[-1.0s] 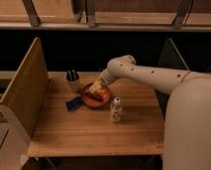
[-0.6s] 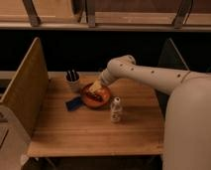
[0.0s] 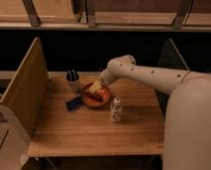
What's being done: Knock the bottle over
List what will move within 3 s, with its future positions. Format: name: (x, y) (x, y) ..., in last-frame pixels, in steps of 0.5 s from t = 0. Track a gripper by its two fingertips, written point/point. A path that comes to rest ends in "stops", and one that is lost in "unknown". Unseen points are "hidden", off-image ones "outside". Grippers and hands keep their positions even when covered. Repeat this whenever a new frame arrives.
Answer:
robot's right gripper: (90, 91)/(104, 79) (90, 91)/(104, 79) (94, 88)/(100, 83) (94, 91)/(95, 90) (93, 105)/(94, 104) (94, 119)/(95, 118) (107, 120)/(108, 119)

